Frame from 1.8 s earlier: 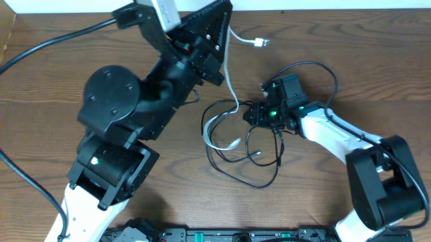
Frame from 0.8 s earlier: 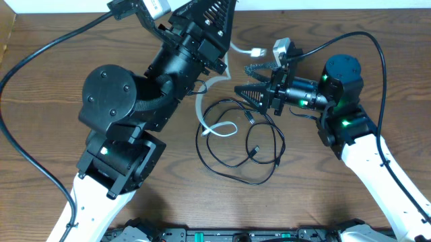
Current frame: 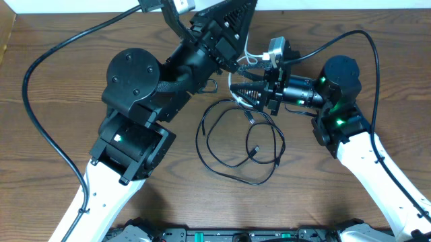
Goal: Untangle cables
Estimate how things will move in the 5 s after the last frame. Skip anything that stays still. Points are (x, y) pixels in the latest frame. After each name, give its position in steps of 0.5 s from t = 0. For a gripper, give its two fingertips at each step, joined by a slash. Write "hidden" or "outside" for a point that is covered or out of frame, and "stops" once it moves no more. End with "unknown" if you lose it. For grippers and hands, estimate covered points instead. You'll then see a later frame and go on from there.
white USB cable: (243, 73) (238, 79) (247, 84) (256, 89) (279, 79) (315, 45) (378, 30) (398, 37) (401, 47) stops
robot's left gripper: outside outside (255, 10)/(256, 10) (257, 17)/(259, 17) (222, 43)/(240, 40) (213, 48)/(234, 47) (212, 52)/(233, 52) (214, 53)/(234, 52) (219, 55)/(239, 54) (218, 62)/(246, 62) (204, 76)/(231, 78)
robot's right gripper: (232, 86)/(237, 72) (242, 86)/(249, 75) (247, 90)/(251, 72) (246, 91)/(246, 91) (262, 87)/(262, 87) (329, 11)/(329, 11) outside outside (418, 24)/(419, 25) (394, 8)/(420, 25) outside

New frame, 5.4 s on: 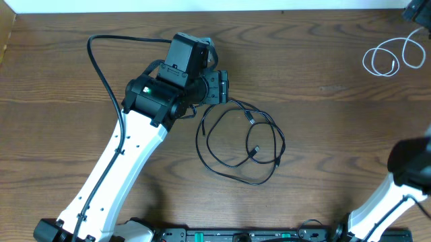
white USB cable: (395, 55) (382, 62) (382, 62) (381, 60) (377, 58) (375, 52) (368, 45) (359, 47) (334, 61) (323, 65) (317, 69)
robot's left gripper: (205, 78)/(231, 80) (205, 78)/(232, 80) (206, 78)/(232, 80) (206, 78)/(232, 80) (206, 77)/(233, 79) (253, 46)/(274, 51) (293, 35)/(304, 46) (324, 43)/(333, 61) (307, 32)/(319, 46) (315, 49)/(316, 50) (315, 52)/(315, 53)
robot's right gripper: (410, 9)/outside (381, 29)/(389, 48) (389, 41)/(392, 66) (391, 24)/(385, 37) (383, 30)/(380, 46) (378, 17)/(375, 34) outside/(376, 11) (353, 4)/(356, 21) (310, 26)/(319, 40) (306, 30)/(316, 42) (319, 45)/(347, 57)

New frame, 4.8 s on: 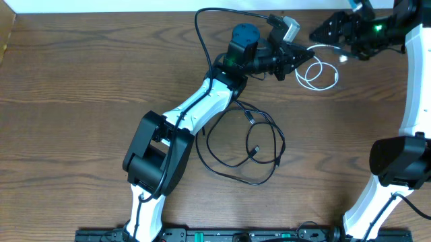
white USB cable: (319, 69) (315, 70) (311, 72) (312, 80) (317, 80) (325, 94) (316, 88) (312, 85) (312, 85) (312, 85) (321, 81)
robot's left gripper: (315, 52)/(315, 53) (315, 52)/(315, 53) (314, 52)/(315, 53) (324, 61)/(324, 62) (328, 68)/(328, 69) (331, 69)/(351, 83) (278, 73)/(305, 83) (198, 54)/(230, 58) (182, 63)/(213, 64) stops
robot's right gripper: (312, 40)/(335, 51) (324, 49)/(353, 64) (315, 49)/(339, 61) (316, 56)/(340, 70) (334, 53)/(357, 70) (398, 57)/(409, 81) (353, 56)/(372, 74) (297, 57)/(322, 66) (291, 77)/(305, 78) (290, 82)/(303, 82) (297, 78)/(297, 78)

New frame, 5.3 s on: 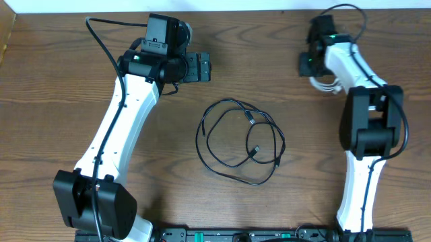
white USB cable: (327, 79) (391, 65) (402, 63) stops
robot's left gripper: (182, 63)/(213, 64) (182, 63)/(213, 63) (183, 58)/(214, 59) (190, 74)/(217, 75) (220, 104)/(246, 112) (248, 117)/(267, 127) (255, 123)/(271, 133) (263, 134)/(275, 141) (256, 129)/(266, 136) (249, 124)/(263, 133) (249, 127)/(261, 135)
robot's right gripper: (316, 69)/(316, 69) (397, 52)/(397, 52) (389, 41)/(416, 54) (348, 34)/(376, 47) (323, 60)/(349, 71) (315, 81)/(339, 91) (310, 93)/(334, 102) stops

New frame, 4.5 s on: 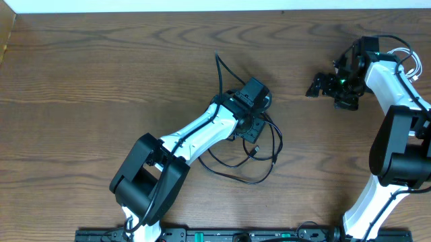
black cable with a kink: (246, 130) (247, 126) (248, 123) (241, 110) (234, 96) (226, 81) (202, 85) (179, 90) (156, 94) (165, 92) (174, 89)
smoothly looped black cable: (239, 143) (239, 143) (238, 142) (247, 140) (257, 137) (267, 134) (264, 133) (261, 133) stops
robot's left gripper: (249, 124)/(263, 133) (249, 127)/(261, 135) (257, 124)/(258, 124) (265, 54)/(266, 55) (215, 0)/(217, 1) outside outside outside outside outside outside
robot's right gripper: (308, 94)/(334, 104) (308, 94)/(334, 104) (308, 94)/(334, 104) (302, 93)/(326, 103) (302, 70)/(326, 70) (275, 80)/(298, 74) (263, 91)/(288, 86) (258, 92)/(281, 86) (242, 91)/(254, 76) (198, 110)/(188, 77) (174, 88)/(174, 88)

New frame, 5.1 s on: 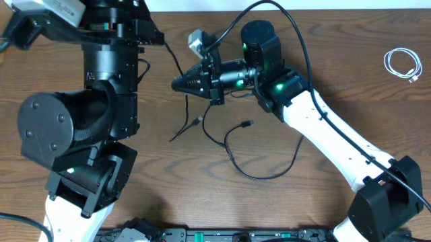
black cable with a kink: (176, 89) (238, 57) (305, 49) (376, 81) (423, 122) (425, 124) (420, 134) (414, 144) stops
robot's left gripper: outside outside (151, 23)/(177, 21) (163, 33)/(190, 33) (168, 37)/(194, 37) (168, 40)/(194, 40) (167, 42)/(194, 42) (181, 53)/(206, 55) (203, 81)/(224, 85) (215, 117)/(232, 121) (219, 132)/(236, 133)
robot's right gripper: (176, 85)/(176, 85) (221, 41)/(221, 41) outside (429, 24)/(429, 24) outside outside outside (403, 65)/outside (316, 87)/(342, 94) (305, 89)/(331, 93) (305, 88)/(331, 92)

